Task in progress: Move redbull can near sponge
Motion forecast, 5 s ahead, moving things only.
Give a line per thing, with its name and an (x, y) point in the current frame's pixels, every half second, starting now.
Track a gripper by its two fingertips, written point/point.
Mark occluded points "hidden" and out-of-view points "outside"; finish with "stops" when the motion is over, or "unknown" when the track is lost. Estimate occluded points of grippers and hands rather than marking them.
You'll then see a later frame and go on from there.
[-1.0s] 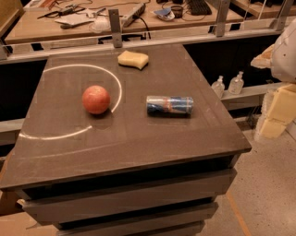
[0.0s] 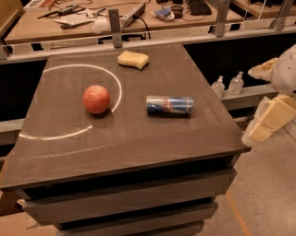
blue and silver Red Bull can: (170, 105) (170, 105) (170, 105) (170, 105) (170, 105) (170, 105) (170, 105) (166, 105) (165, 99) (168, 89) (167, 81)
robot gripper: (249, 72)/(245, 141) (239, 75)/(233, 139) (229, 77)/(222, 136) (219, 79)/(212, 133) (206, 79)/(203, 130) (194, 83)/(194, 128) (181, 90)/(182, 124) (177, 95)/(177, 115) (177, 91)/(174, 107) (180, 83)/(174, 97) (179, 75)/(171, 88)

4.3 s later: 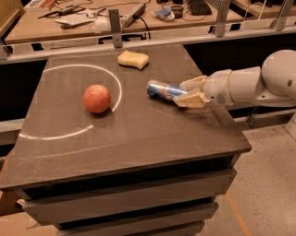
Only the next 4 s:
blue and silver Red Bull can: (168, 92) (167, 84) (166, 76) (164, 71) (162, 71) (160, 72) stops
robot gripper: (181, 85)/(175, 100) (179, 78)/(172, 91) (177, 70)/(169, 83) (176, 65)/(166, 77) (173, 66)/(163, 79) (176, 64)/(160, 84) (183, 61)/(157, 92) (192, 60)/(161, 95) (209, 59)/(175, 92)

